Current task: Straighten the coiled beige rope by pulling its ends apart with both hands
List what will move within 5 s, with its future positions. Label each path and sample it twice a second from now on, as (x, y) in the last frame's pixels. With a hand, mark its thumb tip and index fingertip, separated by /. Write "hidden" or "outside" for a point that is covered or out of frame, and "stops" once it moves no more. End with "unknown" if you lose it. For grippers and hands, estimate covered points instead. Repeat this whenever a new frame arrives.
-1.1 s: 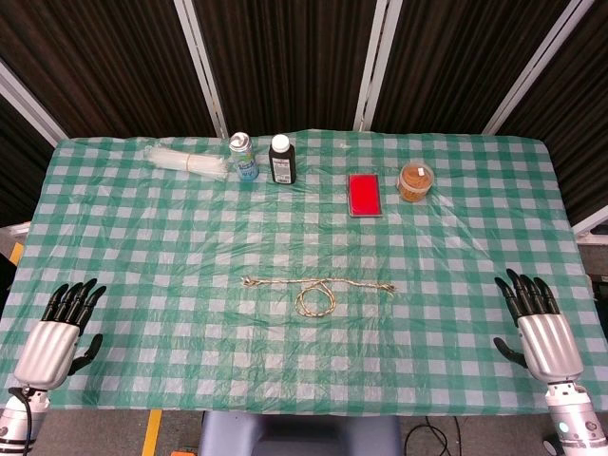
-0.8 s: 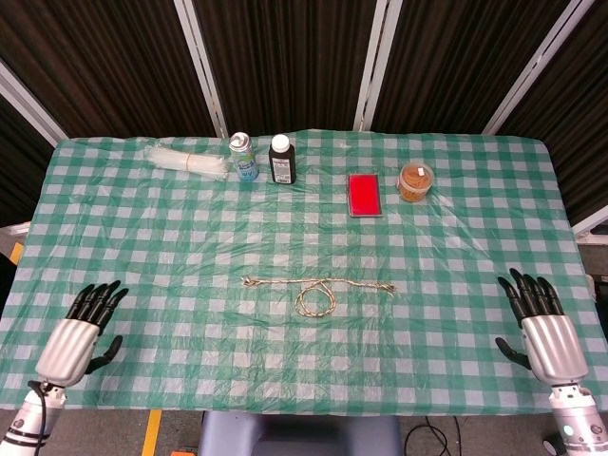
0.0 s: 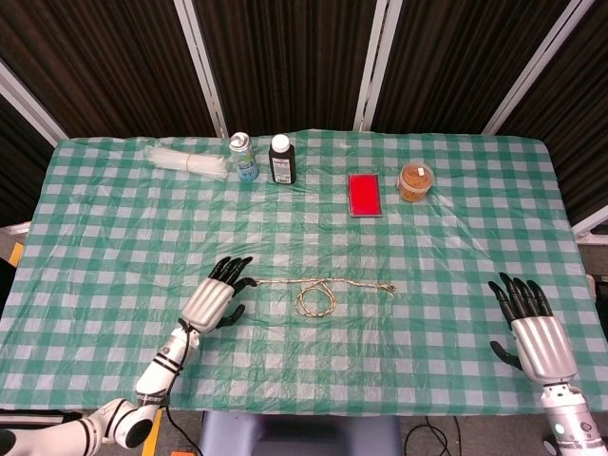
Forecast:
left robot hand: (242, 306)/(256, 284) (256, 290)/(263, 276) (254, 287)/(259, 278) (253, 287)/(255, 281) (251, 292)/(254, 287) (245, 296)/(248, 292) (240, 294)/(242, 289) (240, 294)/(242, 289) (236, 293)/(239, 288) (203, 289)/(205, 284) (153, 293)/(155, 288)
right robot hand: (493, 342)/(489, 282) (501, 343)/(499, 281) (500, 343)/(497, 282) (498, 343)/(495, 282) (468, 333)/(460, 276) (396, 297)/(389, 279) (381, 291)/(374, 278) (378, 291)/(372, 282) (383, 289)/(379, 283) (435, 282)/(433, 276) (486, 294)/(485, 288)

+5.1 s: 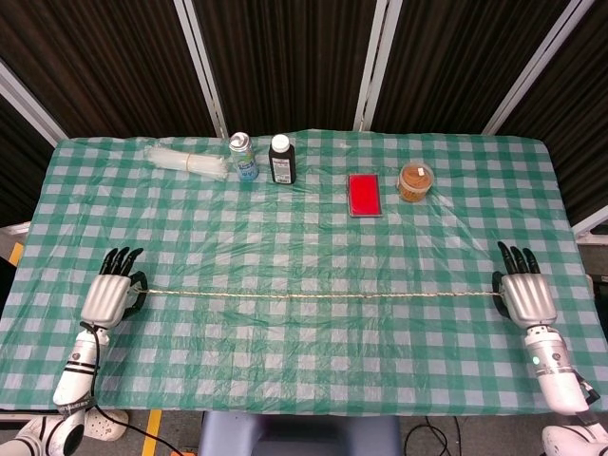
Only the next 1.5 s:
left robot hand: (143, 294)/(145, 289) (140, 300)/(142, 295) (142, 306)/(146, 280) (120, 320)/(122, 275)
right robot hand: (496, 296)/(495, 291) (495, 304)/(494, 298) (495, 306)/(488, 281) (503, 317)/(500, 270)

